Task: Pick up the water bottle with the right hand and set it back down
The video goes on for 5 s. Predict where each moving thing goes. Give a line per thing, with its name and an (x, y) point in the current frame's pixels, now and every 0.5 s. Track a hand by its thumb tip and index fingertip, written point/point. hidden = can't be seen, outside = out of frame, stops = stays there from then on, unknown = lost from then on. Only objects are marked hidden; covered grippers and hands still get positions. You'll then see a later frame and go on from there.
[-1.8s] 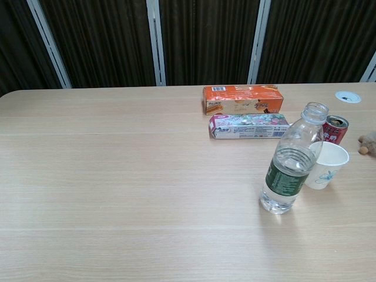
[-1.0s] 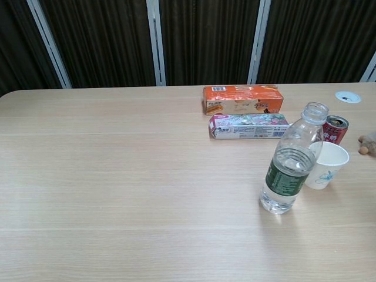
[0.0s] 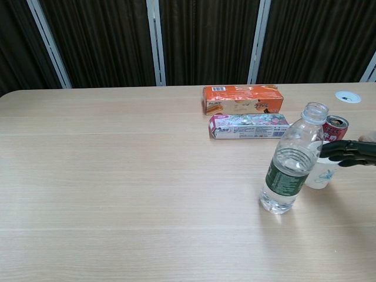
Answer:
clear water bottle with green label: (293, 161) (293, 161) (293, 161) (283, 162) (283, 160) (284, 158) (286, 157) (312, 128) (364, 120) (375, 109) (372, 111)
right robot hand: (375, 211)/(317, 148) (353, 204)/(304, 132) (320, 193)/(283, 122) (288, 197)/(254, 125) (279, 188)/(253, 138) (271, 178)/(255, 150) (267, 169)/(262, 156) (290, 142)/(282, 132) (360, 121)/(352, 109) (375, 131)/(373, 114) (375, 139)/(374, 106)

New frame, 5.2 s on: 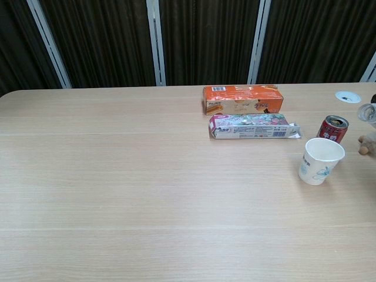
clear water bottle with green label: (371, 115) (363, 120) (362, 122) (363, 120) (364, 119) (365, 119) (364, 116) (368, 95) (369, 85) (335, 114) (281, 154)
right robot hand: (375, 141)/(374, 101) (373, 141)/(359, 107) (374, 141)/(358, 108) (375, 140)/(360, 107) (375, 139)/(362, 106) (375, 138)/(364, 106) (375, 136)/(364, 103) (375, 125)/(368, 99) (360, 116)/(354, 97) (316, 140)/(305, 121) (262, 181)/(250, 161)

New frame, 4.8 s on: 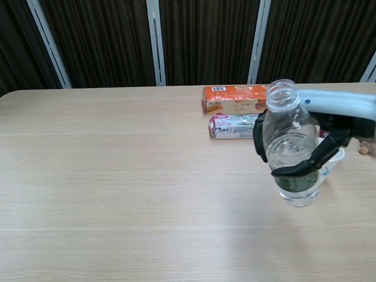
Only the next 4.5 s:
clear water bottle with green label: (291, 145) (266, 168) (269, 156) (266, 162) (269, 166) (266, 168) stops
right robot hand: (272, 173)/(258, 153) (247, 192)/(236, 174) (248, 175)/(242, 158) (244, 178)/(239, 161) (248, 181)/(229, 147) (256, 182)/(231, 137) (266, 196)/(239, 125) (290, 196)/(253, 115) (356, 170)/(311, 89) outside

